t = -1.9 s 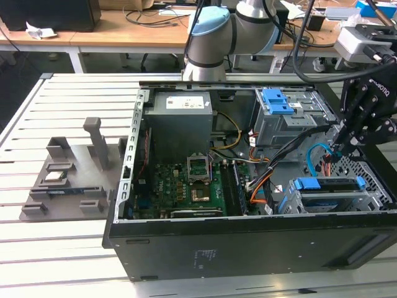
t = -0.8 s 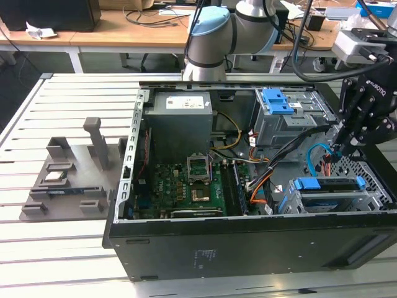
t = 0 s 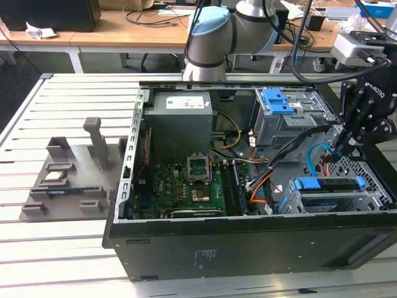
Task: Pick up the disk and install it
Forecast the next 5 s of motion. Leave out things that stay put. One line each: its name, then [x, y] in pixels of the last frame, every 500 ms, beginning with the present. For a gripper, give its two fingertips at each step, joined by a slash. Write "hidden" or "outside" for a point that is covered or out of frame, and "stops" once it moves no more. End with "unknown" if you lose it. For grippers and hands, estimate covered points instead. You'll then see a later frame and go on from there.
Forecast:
black power connector with colored wires: [329, 161] [330, 161] [331, 161] [332, 161] [334, 163] [337, 165] [338, 169] [338, 173] stops
gripper: [342, 144]/[348, 153] [344, 147]/[346, 150] [344, 148]/[346, 150] [346, 153]/[347, 156] [349, 159]/[351, 162] [351, 163]/[353, 166] [352, 168]/[354, 171] [345, 173]/[347, 176] [344, 174]/[346, 177] [344, 174]/[346, 178] [346, 168]/[351, 175]

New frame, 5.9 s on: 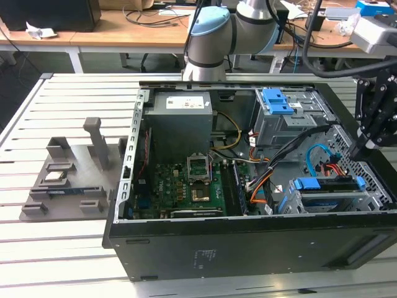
gripper: [362, 154]/[362, 155] [363, 152]/[364, 152] [364, 152]/[364, 152] [355, 145]/[365, 158] [341, 150]/[350, 163] [336, 151]/[345, 163] [336, 152]/[345, 164] [339, 156]/[341, 159] [340, 162]/[343, 165] [339, 170]/[341, 173] [337, 171]/[339, 174]

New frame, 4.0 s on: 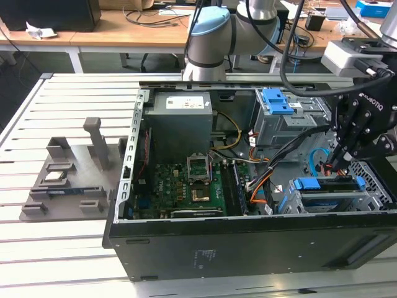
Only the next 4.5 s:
gripper: [340, 162]/[343, 165] [339, 170]/[341, 173] [337, 171]/[339, 174] [339, 174]/[341, 177] [340, 177]/[342, 180] [338, 176]/[340, 179] [337, 174]/[339, 177] [336, 172]/[341, 178] [349, 157]/[349, 157] [350, 155]/[350, 155]

